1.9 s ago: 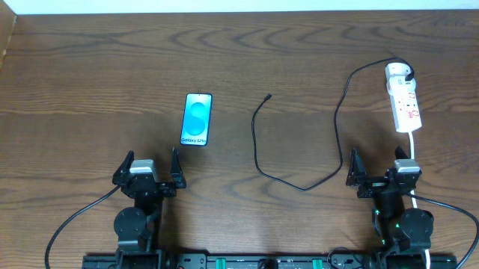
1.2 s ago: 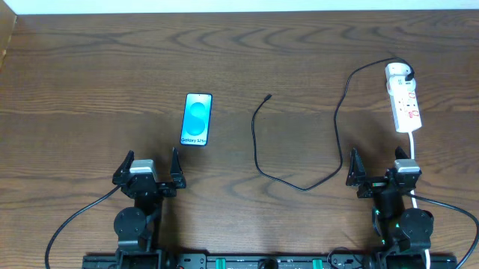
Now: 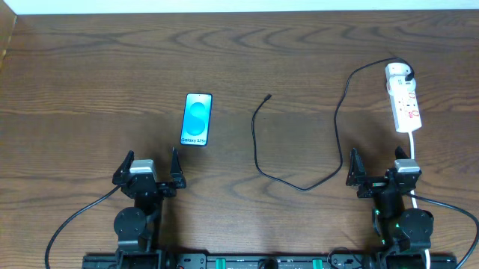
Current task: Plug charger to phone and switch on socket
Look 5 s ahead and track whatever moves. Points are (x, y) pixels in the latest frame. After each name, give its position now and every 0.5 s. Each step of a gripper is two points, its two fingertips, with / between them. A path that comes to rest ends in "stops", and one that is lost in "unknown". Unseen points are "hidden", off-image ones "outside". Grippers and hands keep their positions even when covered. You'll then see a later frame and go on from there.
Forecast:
robot's left gripper: (134, 152)/(175, 151) (134, 152)/(175, 151) (134, 152)/(175, 151) (134, 152)/(175, 151) (134, 152)/(175, 151) (134, 152)/(175, 151) (134, 152)/(175, 151) (134, 152)/(174, 151) (136, 154)/(176, 152) (134, 143)/(175, 143) (137, 129)/(179, 131)

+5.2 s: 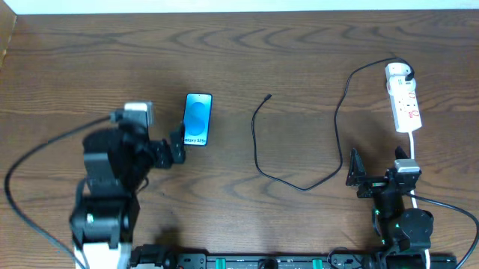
blue-screen smartphone: (196, 119) (196, 119) (196, 119) (196, 119) (196, 119) (195, 119) (195, 121) (195, 125) (198, 113) (200, 123) (203, 126)
robot's left gripper: (143, 122)/(184, 124) (164, 99)/(200, 96) (175, 116)/(207, 113) (180, 118)/(211, 118) (182, 114)/(213, 115) (182, 114)/(210, 117) (184, 116)/(211, 118) (184, 121)/(209, 122) (183, 109)/(208, 108) (187, 117)/(211, 116) (191, 123)/(213, 122)

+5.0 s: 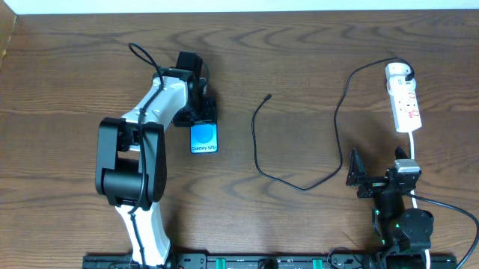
blue-screen smartphone: (203, 126) (207, 127) (209, 128) (210, 129) (211, 129) (211, 129) (211, 130) (211, 132) (210, 133) (219, 133) (228, 131)
robot's left gripper: (191, 123)/(213, 122) (189, 125)/(219, 123) (192, 125)/(223, 124) (192, 120)/(224, 116) (197, 124)/(229, 122) (195, 129)/(227, 126) (199, 128)/(229, 125) (203, 128)/(226, 125) (198, 132)/(222, 128) (196, 126)/(222, 121) (218, 131)/(241, 121)

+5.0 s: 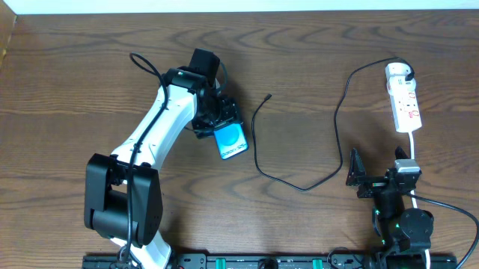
blue-screen smartphone: (227, 132) (243, 120) (243, 114) (243, 107) (242, 104) (240, 103) (239, 102) (233, 102) (233, 102) (234, 101) (242, 93)
robot's left gripper: (216, 131)/(239, 122) (242, 127)/(258, 106) (245, 122)/(255, 96) (246, 118)/(254, 91) (246, 117)/(254, 90) (247, 116)/(255, 89) (242, 115)/(250, 89) (230, 114)/(239, 89) (229, 114)/(238, 89) (229, 113)/(239, 88) (230, 112)/(241, 84)
robot's right gripper: (354, 150)/(395, 148) (354, 150)/(395, 148) (354, 150)/(395, 148) (353, 150)/(393, 148) (337, 156)/(374, 148) (327, 127)/(361, 122) (294, 97)/(317, 94) (246, 103)/(264, 99) (233, 106)/(242, 104) (237, 105)/(238, 105) (243, 99)/(243, 99)

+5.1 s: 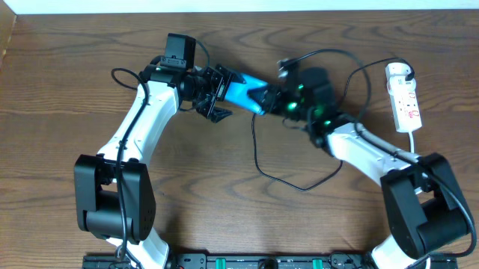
blue-screen smartphone: (244, 91) (260, 64) (251, 64) (248, 60) (244, 54) (230, 53) (212, 53) stops
robot's left gripper: (232, 109)/(244, 81) (245, 77)/(257, 53) (248, 62)/(257, 38) (250, 54)/(252, 46) (250, 51)/(250, 50) (228, 51)/(228, 50) (215, 51)/(215, 50) stops
robot's right gripper: (251, 89)/(251, 89) (263, 66)/(263, 66) (250, 63)/(250, 63) (250, 60)/(250, 60) (251, 54)/(249, 60) (267, 44)/(267, 71) (271, 92)/(284, 106) (260, 100)/(271, 110) (254, 98)/(260, 105) (264, 100)/(265, 101) (264, 101)/(264, 101)

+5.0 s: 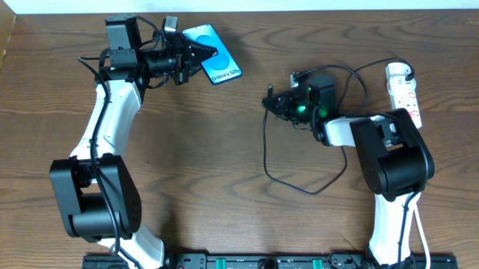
blue-screen smartphone: (212, 54) (213, 50) (215, 43) (220, 32) (233, 33) (236, 31) stops
black charging cable: (338, 129) (340, 132) (335, 131) (329, 124) (327, 122) stops
robot's left gripper: (215, 52)/(216, 51) (218, 46)/(218, 46) (219, 43)/(219, 43) (224, 25)/(224, 25) (240, 30)/(240, 29) stops
robot's right gripper: (264, 101)/(264, 101) (266, 112)/(266, 112) (250, 123)/(250, 123) (244, 105)/(244, 105) (242, 100)/(242, 100) (243, 98)/(243, 98) (247, 95)/(247, 95) stops

